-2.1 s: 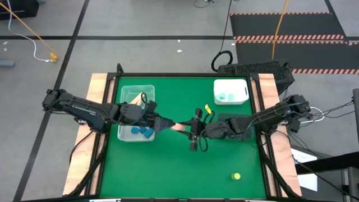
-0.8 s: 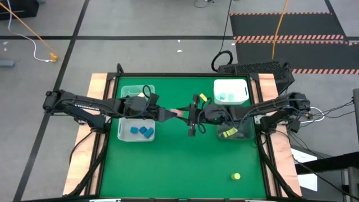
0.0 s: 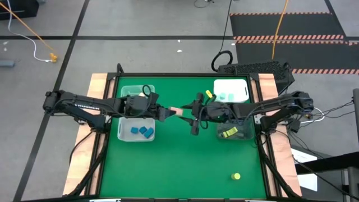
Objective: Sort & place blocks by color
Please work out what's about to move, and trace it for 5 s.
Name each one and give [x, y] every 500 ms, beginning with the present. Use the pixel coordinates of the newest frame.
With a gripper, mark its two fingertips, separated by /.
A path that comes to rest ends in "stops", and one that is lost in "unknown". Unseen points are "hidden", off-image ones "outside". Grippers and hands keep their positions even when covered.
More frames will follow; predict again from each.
wooden rectangular block: [176, 111] [152, 106] [140, 103] [142, 102] [144, 102] hidden hidden hidden hidden hidden hidden
robot's left gripper: [174, 110]/[176, 111] [157, 98]/[161, 99] [136, 96]/[141, 97] [133, 97]/[139, 99] [141, 92]/[149, 93] [149, 94]/[156, 97] stops
robot's right gripper: [179, 117]/[181, 108] [201, 130]/[202, 124] [218, 156]/[220, 151] [214, 163]/[216, 159] [222, 166]/[223, 163] [238, 177]/[238, 171] [239, 180]/[235, 172] [235, 182]/[231, 174] [234, 181]/[236, 174] [234, 171]/[241, 170] [230, 167]/[237, 166]

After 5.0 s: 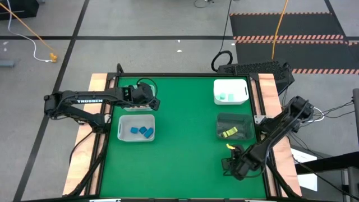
robot's left gripper: [150, 95]/[157, 99] [150, 95]/[157, 99] [150, 96]/[157, 99] [150, 97]/[158, 100] [153, 96]/[160, 99] [153, 96]/[160, 99] [153, 91]/[158, 98] [139, 93]/[143, 101] [144, 97]/[146, 104] stops
robot's right gripper: [230, 167]/[237, 166] [231, 168]/[235, 167] [220, 143]/[222, 141] [229, 123]/[232, 121] [233, 127]/[236, 125] [229, 130]/[236, 123] [218, 130]/[223, 121] [213, 112]/[218, 101] [214, 103]/[219, 92] [211, 113]/[213, 100] [216, 114]/[217, 101]

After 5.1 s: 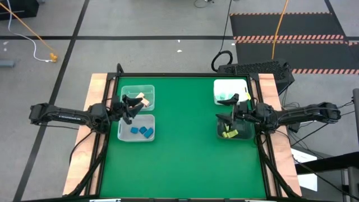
robot's left gripper: [143, 99]/[144, 105] [143, 99]/[144, 105] [143, 99]/[144, 105] [142, 99]/[143, 105] [135, 94]/[134, 100] [122, 82]/[121, 87] [111, 75]/[111, 79] stops
robot's right gripper: [217, 114]/[218, 101] [218, 117]/[218, 105] [217, 117]/[218, 107] [217, 117]/[218, 107] [223, 114]/[223, 103] [235, 110]/[233, 98] [244, 107]/[241, 95] [248, 106]/[244, 94] stops

